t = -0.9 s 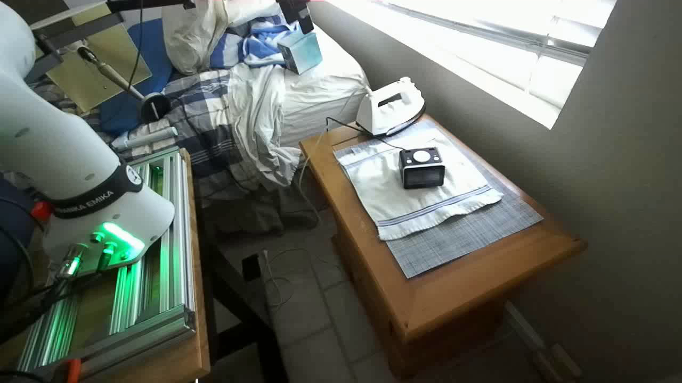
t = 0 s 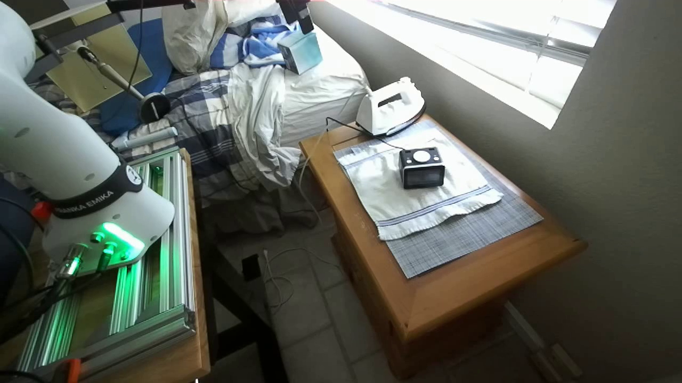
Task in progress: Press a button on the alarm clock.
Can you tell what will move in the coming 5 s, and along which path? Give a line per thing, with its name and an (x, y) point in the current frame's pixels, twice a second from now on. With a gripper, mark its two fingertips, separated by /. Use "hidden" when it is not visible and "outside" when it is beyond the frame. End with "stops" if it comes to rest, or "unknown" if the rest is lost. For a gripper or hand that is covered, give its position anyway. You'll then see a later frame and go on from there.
gripper: (309, 31)/(294, 22) (321, 25)/(305, 17) (376, 50)/(359, 35) (415, 92)/(408, 81) (417, 104)/(417, 104) (417, 103)/(417, 103) (417, 105)/(417, 104) (419, 123)/(419, 123) (424, 140)/(424, 139) (435, 148)/(435, 148) (439, 154)/(439, 153)

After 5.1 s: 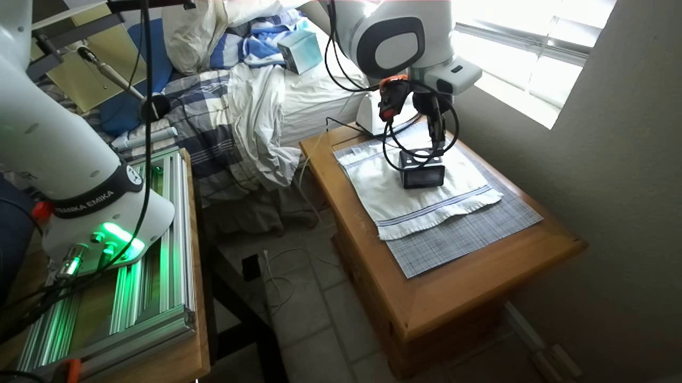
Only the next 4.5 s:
gripper: (438, 154)/(438, 154) (437, 158)/(437, 158) (439, 160)/(439, 159) (437, 160)/(437, 160) (440, 162)/(440, 162) (439, 161)/(439, 161) (457, 142)/(457, 142) (438, 124)/(435, 116) (404, 133)/(389, 108) unknown

